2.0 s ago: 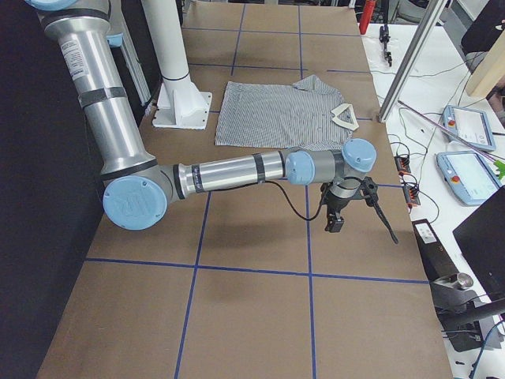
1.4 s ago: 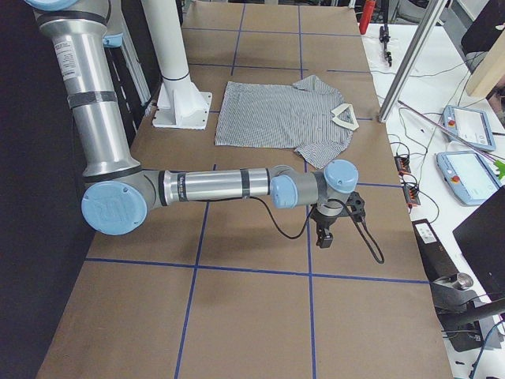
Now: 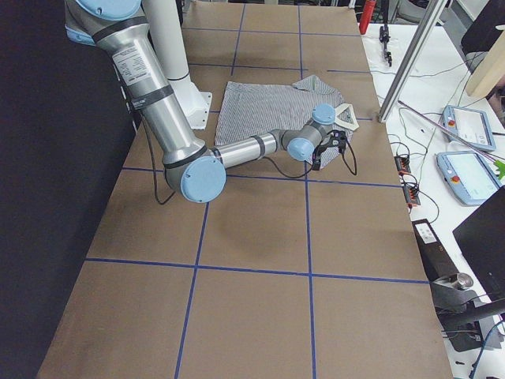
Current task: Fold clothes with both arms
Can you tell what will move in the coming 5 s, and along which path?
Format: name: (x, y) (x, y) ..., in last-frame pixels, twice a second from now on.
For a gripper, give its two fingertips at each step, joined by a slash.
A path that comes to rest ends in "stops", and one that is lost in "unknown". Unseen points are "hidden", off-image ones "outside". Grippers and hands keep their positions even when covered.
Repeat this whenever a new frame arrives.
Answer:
robot's left gripper: (302, 1)/(296, 7) (301, 2)/(295, 7) (301, 2)/(295, 7) (300, 3)/(294, 7) (300, 3)/(294, 8) (300, 3)/(294, 7) (302, 3)/(296, 8) (304, 19)/(299, 22) (309, 44)/(309, 48) (315, 63)/(316, 69) (318, 68)/(318, 74)
robot's right gripper: (315, 152)/(315, 169) (321, 159)/(320, 175) (319, 161)/(319, 174) (318, 166)/(318, 167) (321, 151)/(321, 151) (323, 130)/(323, 130) (329, 127)/(328, 131) (327, 115)/(324, 130) (322, 127)/(318, 144) (330, 141)/(326, 159) (327, 141)/(323, 160)

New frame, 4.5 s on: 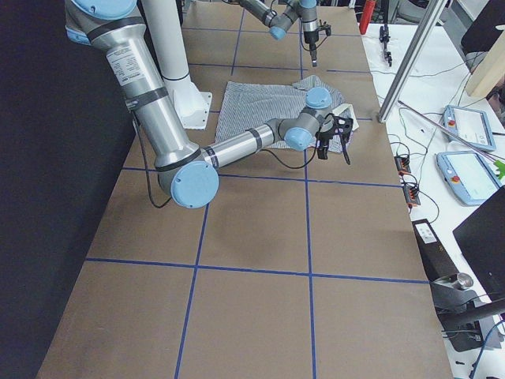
robot's left gripper: (315, 62)/(315, 68) (318, 68)/(318, 74) (317, 73)/(316, 79) (317, 76)/(316, 79) (318, 78)/(318, 78) (319, 83)/(319, 83) (318, 95)/(318, 95) (325, 97)/(325, 97) (322, 94)/(323, 96) (310, 88)/(311, 92) (303, 83)/(303, 86)
robot's right gripper: (330, 140)/(325, 158) (328, 142)/(323, 161) (325, 139)/(321, 158) (325, 139)/(321, 158) (325, 140)/(321, 159) (325, 138)/(321, 157) (325, 138)/(321, 157) (324, 139)/(320, 158) (322, 130)/(318, 149) (297, 114)/(291, 131) (259, 115)/(250, 130)

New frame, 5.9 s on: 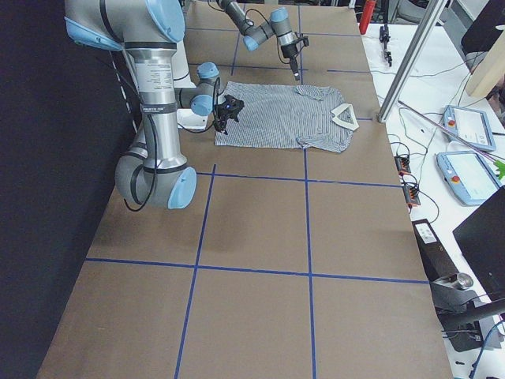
robot's left gripper: (299, 77)/(299, 81) (297, 73)/(296, 77) (296, 72)/(295, 75) (296, 71)/(295, 75) (296, 71)/(295, 74) (295, 71)/(295, 74) (280, 63)/(279, 65) (250, 75)/(251, 78) (236, 80)/(239, 86) (233, 82)/(236, 88) (232, 83)/(234, 87)
robot's right gripper: (237, 123)/(227, 134) (229, 129)/(219, 140) (222, 133)/(212, 143) (221, 137)/(212, 146) (220, 140)/(213, 146) (217, 142)/(217, 142) (219, 137)/(219, 137) stops

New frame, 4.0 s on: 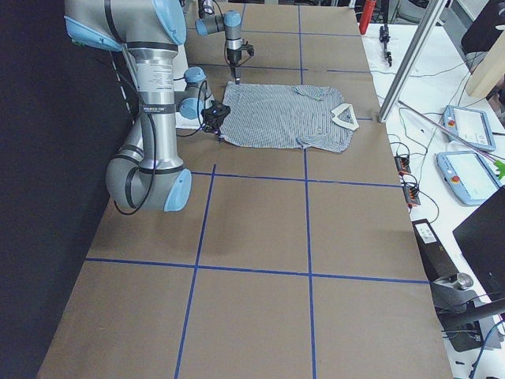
striped polo shirt: (286, 117) (286, 117) (286, 117) (285, 116) (283, 115) (282, 115) (289, 115) (295, 115) (300, 116) (304, 116) (308, 116)
robot's left gripper: (236, 80)/(239, 86) (233, 82)/(236, 88) (232, 83)/(234, 87) (230, 83)/(232, 87) (229, 83)/(229, 83) (219, 77)/(219, 77) (225, 75)/(225, 75) (259, 73)/(259, 73) (297, 71)/(297, 71) (314, 75)/(315, 76) (317, 79)/(317, 79)
robot's right gripper: (220, 135)/(219, 135) (219, 135)/(219, 135) (219, 135)/(219, 135) (219, 135)/(219, 135) (219, 135)/(219, 135) (215, 131)/(215, 131) (221, 121)/(221, 121) (261, 118)/(261, 118) (309, 130)/(309, 130) (328, 133)/(328, 134) (330, 140)/(330, 140)

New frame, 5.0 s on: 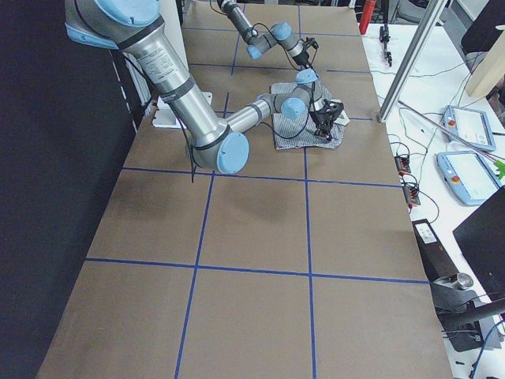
striped polo shirt: (308, 116) (308, 116) (308, 116) (308, 116) (308, 116) (308, 116) (308, 116) (308, 116) (307, 116) (291, 120) (267, 128)
robot's right gripper: (330, 140)/(330, 140) (331, 136)/(328, 142) (333, 130)/(329, 137) (332, 128)/(328, 135) (313, 128)/(309, 136) (290, 133)/(283, 142) (285, 140)/(278, 149) (284, 143)/(278, 150) (281, 146)/(280, 146) (257, 142)/(257, 142) (217, 134)/(217, 134)

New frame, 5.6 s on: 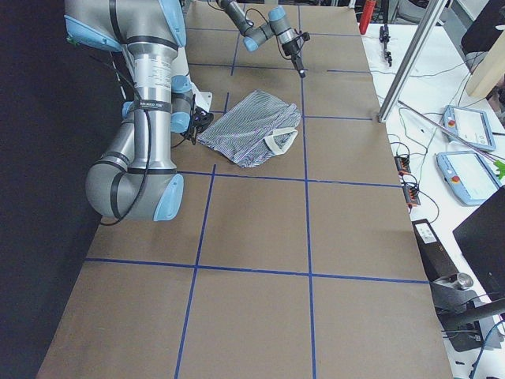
striped polo shirt: (252, 130) (252, 130) (252, 130) (252, 130) (252, 130) (252, 130) (252, 130) (265, 123) (277, 115) (289, 109) (292, 107)
robot's left gripper: (303, 78)/(304, 79) (275, 78)/(277, 79) (260, 87)/(262, 91) (257, 90)/(258, 94) (257, 91)/(258, 95) (257, 91)/(259, 95) (258, 92)/(259, 94) (261, 91)/(261, 91) (284, 83)/(284, 83) (323, 82)/(323, 83) (335, 77)/(337, 81)
robot's right gripper: (200, 133)/(195, 140) (239, 122)/(227, 137) (264, 119)/(253, 135) (268, 120)/(257, 136) (268, 120)/(257, 136) (268, 120)/(258, 136) (268, 120)/(258, 135) (268, 121)/(258, 136) (269, 121)/(258, 136) (269, 121)/(258, 136) (272, 111)/(262, 127)

